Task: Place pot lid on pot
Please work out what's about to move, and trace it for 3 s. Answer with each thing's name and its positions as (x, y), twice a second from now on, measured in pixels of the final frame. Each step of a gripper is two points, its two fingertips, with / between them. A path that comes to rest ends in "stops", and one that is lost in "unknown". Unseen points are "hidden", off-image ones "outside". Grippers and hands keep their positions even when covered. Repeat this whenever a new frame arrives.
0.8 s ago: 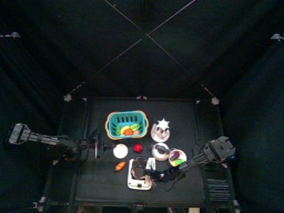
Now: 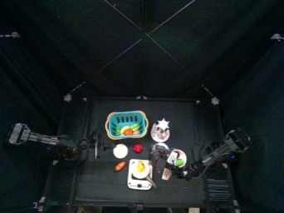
robot's right gripper: (156, 164)/(158, 157) (168, 160)/(171, 154) (174, 162)/(177, 156) (176, 162)/(179, 156) (175, 161)/(178, 155) (176, 161)/(179, 155) (174, 164)/(178, 156)

